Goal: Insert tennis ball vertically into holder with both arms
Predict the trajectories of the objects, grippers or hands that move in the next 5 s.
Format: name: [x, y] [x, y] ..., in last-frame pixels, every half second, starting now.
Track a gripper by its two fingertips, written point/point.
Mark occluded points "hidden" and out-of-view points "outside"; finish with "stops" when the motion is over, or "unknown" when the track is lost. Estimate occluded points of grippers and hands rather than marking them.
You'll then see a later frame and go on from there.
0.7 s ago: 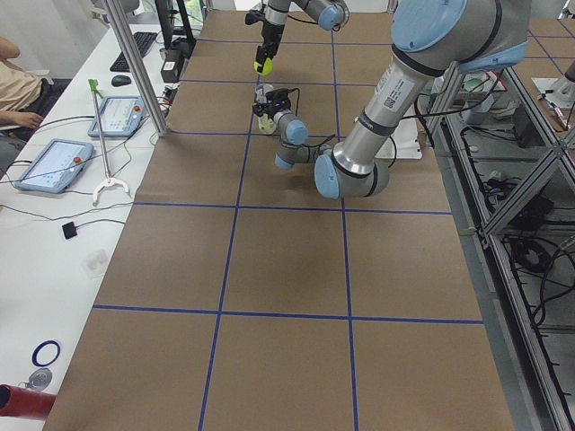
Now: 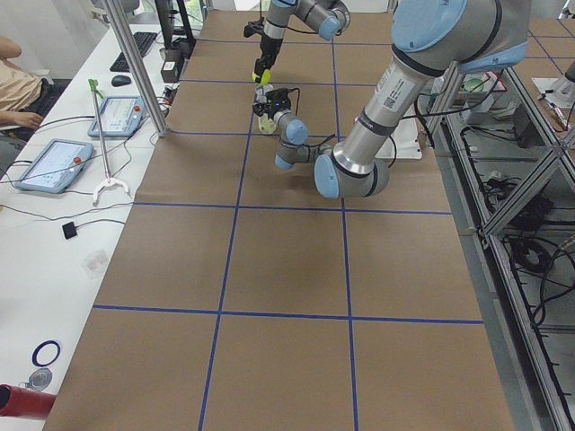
yellow tennis ball: [261, 76] [263, 98] [265, 114] [265, 114] [265, 114] [265, 114] hidden hidden hidden [265, 114] [265, 114]
robot's left gripper: [256, 101]/[275, 95] [256, 101]/[275, 95] [256, 101]/[275, 95] [256, 100]/[275, 94] [256, 97]/[275, 91] [257, 88]/[276, 82] [247, 80]/[267, 74] [226, 94]/[247, 88] [194, 108]/[217, 102] [155, 134]/[182, 123] [126, 186]/[157, 174]
robot's right gripper: [257, 81]/[264, 76] [256, 80]/[265, 73] [256, 80]/[266, 72] [253, 74]/[262, 66] [245, 58]/[251, 49] [239, 41]/[244, 31] [235, 24]/[238, 14] [247, 7]/outside outside [274, 1]/outside [275, 1]/outside

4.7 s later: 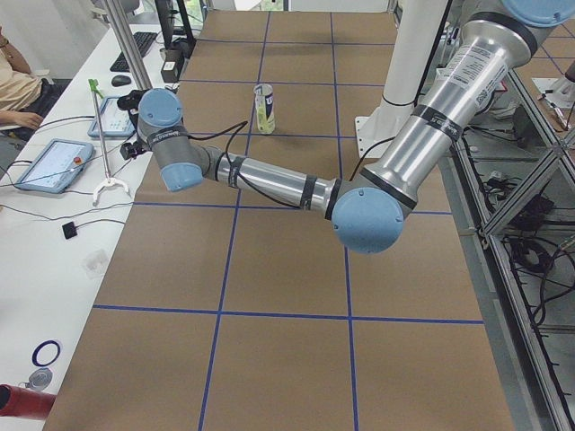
robot's left gripper: [136, 156]/[165, 145] [133, 214]/[162, 198] [143, 257]/[167, 236] [165, 297]/[188, 274] [200, 329]/[218, 303] [250, 345]/[263, 315] [260, 328]/[271, 298] [253, 325]/[265, 296] [246, 322]/[261, 293] stops

